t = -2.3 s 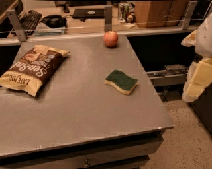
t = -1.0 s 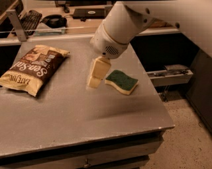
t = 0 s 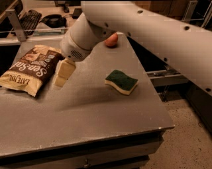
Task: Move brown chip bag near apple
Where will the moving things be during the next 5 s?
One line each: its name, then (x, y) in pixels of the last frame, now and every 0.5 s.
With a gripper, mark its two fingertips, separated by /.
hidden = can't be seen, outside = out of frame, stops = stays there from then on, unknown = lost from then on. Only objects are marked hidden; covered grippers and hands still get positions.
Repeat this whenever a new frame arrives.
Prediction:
brown chip bag: (34, 69) (34, 69) (33, 69) (30, 68) (28, 67) (28, 67) (28, 67) (28, 67) (28, 67) (31, 68) (32, 69)
robot gripper: (57, 88)/(61, 46) (37, 90)/(44, 52) (29, 90)/(37, 55) (28, 88)/(36, 56) (27, 85)/(34, 58) (27, 85)/(34, 58) (27, 85)/(34, 57) (27, 85)/(34, 57) (27, 85)/(34, 57) (24, 88)/(32, 55) (22, 90)/(30, 55)

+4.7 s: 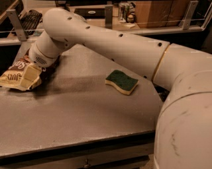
brown chip bag: (31, 69) (32, 69) (32, 69) (32, 68) (32, 68) (33, 65) (37, 58) (51, 47) (64, 41) (74, 38) (78, 38)
robot gripper: (23, 89)/(32, 54) (21, 90)/(30, 55) (19, 91)/(28, 55) (19, 89)/(26, 58) (23, 83)/(27, 66) (28, 76)/(30, 68) (35, 64)/(36, 60) (47, 46)/(48, 42) (60, 39)/(61, 36) (71, 36)/(72, 33) (75, 36)/(76, 33)

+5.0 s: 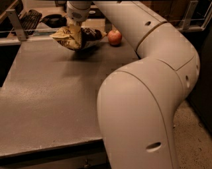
brown chip bag: (78, 38) (78, 39) (78, 40) (78, 42) (80, 47) stops
robot gripper: (75, 36)/(76, 33) (74, 37)/(75, 34) (75, 39)/(76, 36) (75, 42)/(76, 35) (73, 49)/(77, 30) (66, 50)/(70, 29) (50, 50)/(53, 37) (29, 64)/(30, 56) (37, 67)/(37, 62) (56, 62)/(54, 58) (92, 56)/(89, 53)

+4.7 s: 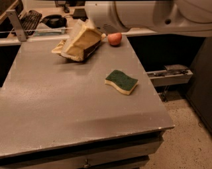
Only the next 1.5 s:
robot gripper: (69, 59)/(66, 55) (104, 54)/(100, 52) (129, 54)/(126, 52) (142, 54)/(140, 53)

